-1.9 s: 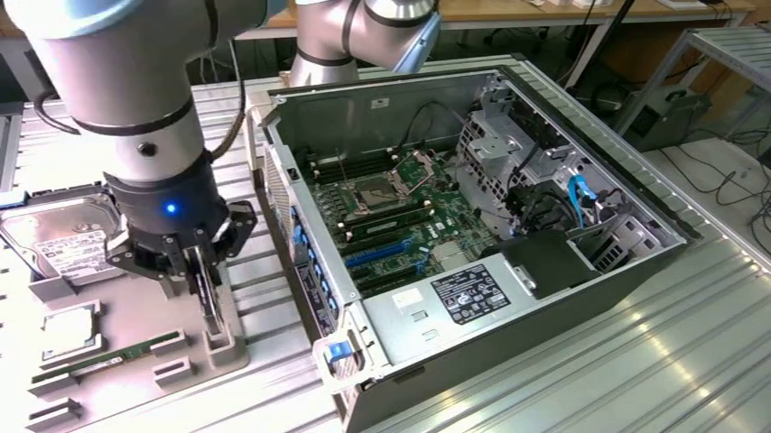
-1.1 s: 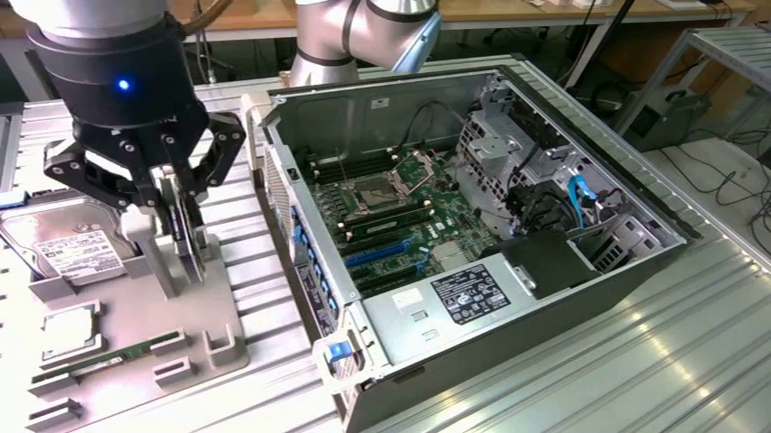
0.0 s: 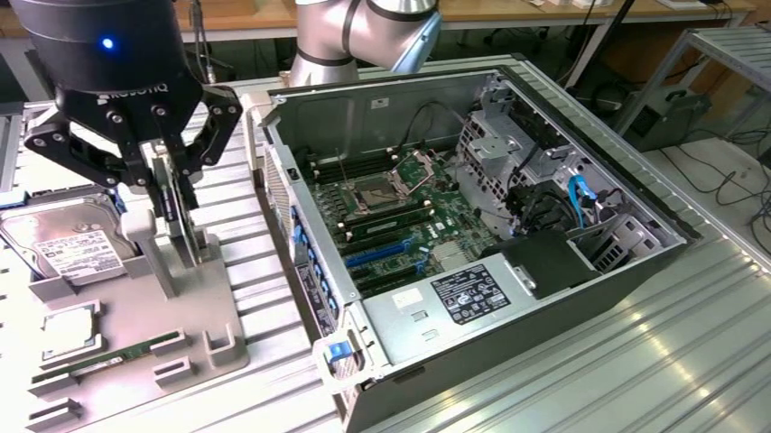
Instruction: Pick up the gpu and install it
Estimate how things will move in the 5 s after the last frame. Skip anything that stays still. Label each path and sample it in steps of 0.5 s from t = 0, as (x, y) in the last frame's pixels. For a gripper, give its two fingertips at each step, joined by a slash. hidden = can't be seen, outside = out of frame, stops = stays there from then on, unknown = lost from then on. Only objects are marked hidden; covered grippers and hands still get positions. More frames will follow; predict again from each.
graphics card: (175, 208) (170, 200) (167, 193) (166, 188) (165, 183) (163, 177) (161, 171) (159, 165) (156, 159) stops
gripper: (188, 202)/(166, 207) (186, 195)/(163, 201) (184, 189)/(160, 194) (182, 185)/(159, 190) (182, 182)/(158, 188) (181, 179)/(157, 185) (179, 174)/(155, 180) (176, 166)/(151, 171) (174, 159)/(148, 164) stops

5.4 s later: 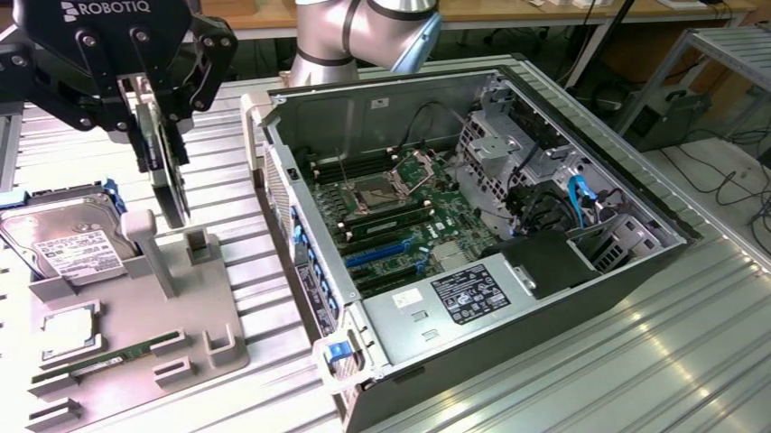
graphics card: (160, 156) (169, 154) (177, 152) (184, 151) (190, 150) (196, 149) (202, 148) (207, 147) (213, 145) (218, 144) (224, 143)
gripper: (178, 158)/(153, 164) (188, 157)/(163, 162) (194, 156)/(170, 161) (200, 155)/(176, 160) (206, 154)/(182, 159) (211, 153)/(187, 158) (216, 152)/(192, 157) (222, 151)/(198, 156) (226, 150)/(203, 155) (231, 150)/(208, 155) (235, 149)/(212, 154)

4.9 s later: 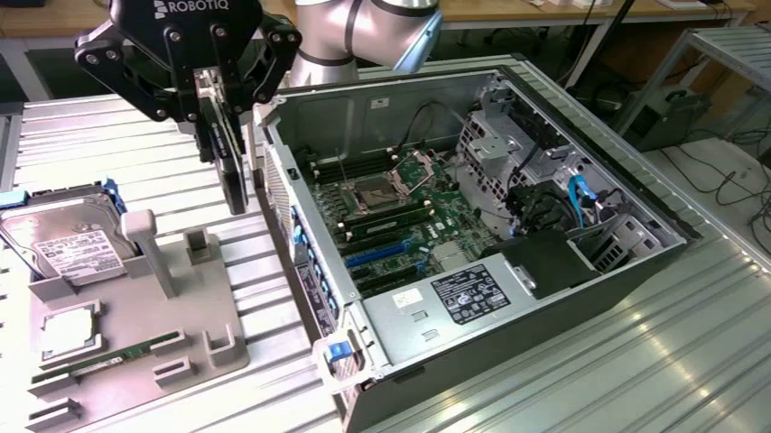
graphics card: (223, 143) (229, 142) (235, 141) (242, 140) (247, 139) (252, 138) (257, 137) (263, 136) (267, 135) (271, 134) (276, 133)
gripper: (234, 149)/(212, 154) (238, 148)/(216, 153) (244, 147)/(222, 152) (250, 146)/(228, 151) (254, 146)/(232, 151) (260, 145)/(238, 149) (264, 144)/(243, 149) (268, 143)/(247, 148) (273, 143)/(252, 147) (277, 142)/(256, 147) (282, 141)/(261, 146)

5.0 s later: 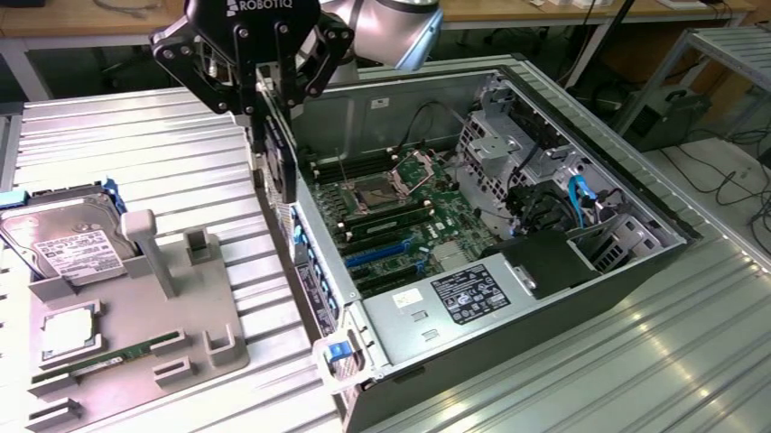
graphics card: (276, 133) (280, 133) (284, 133) (288, 132) (292, 131) (297, 131) (304, 129) (313, 128) (320, 126) (326, 125) (331, 125)
gripper: (282, 141)/(261, 146) (285, 141)/(265, 145) (289, 140)/(269, 144) (293, 139)/(273, 144) (296, 139)/(276, 143) (300, 138)/(279, 143) (307, 137)/(287, 142) (316, 136)/(296, 140) (322, 135)/(303, 139) (328, 134)/(309, 138) (334, 133)/(315, 137)

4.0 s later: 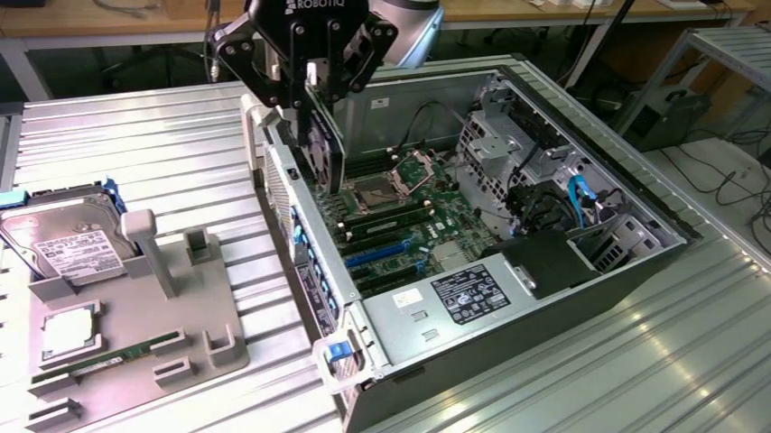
graphics card: (320, 126) (326, 125) (331, 125) (337, 124) (342, 123) (346, 122) (348, 122) (351, 121) (354, 121) stops
gripper: (322, 135)/(303, 139) (328, 134)/(309, 138) (334, 133)/(315, 137) (340, 132)/(321, 136) (345, 131)/(326, 135) (349, 130)/(330, 134) (351, 130)/(333, 134) (354, 129)/(336, 133) (357, 129)/(339, 133) stops

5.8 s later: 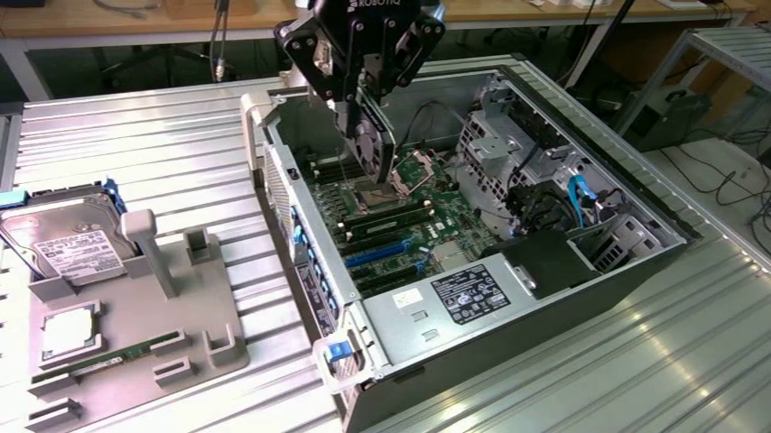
graphics card: (364, 119) (367, 118) (372, 117) (377, 117) (385, 115) (393, 114) (402, 113) (410, 111) (416, 111) (420, 111) (424, 112)
gripper: (367, 127)/(349, 131) (370, 127)/(352, 131) (375, 126)/(357, 130) (379, 125)/(362, 129) (383, 125)/(366, 129) (391, 124)/(375, 127) (401, 122)/(385, 126) (411, 121)/(395, 124) (419, 120)/(403, 123) (424, 121)/(408, 124) (430, 121)/(414, 124)

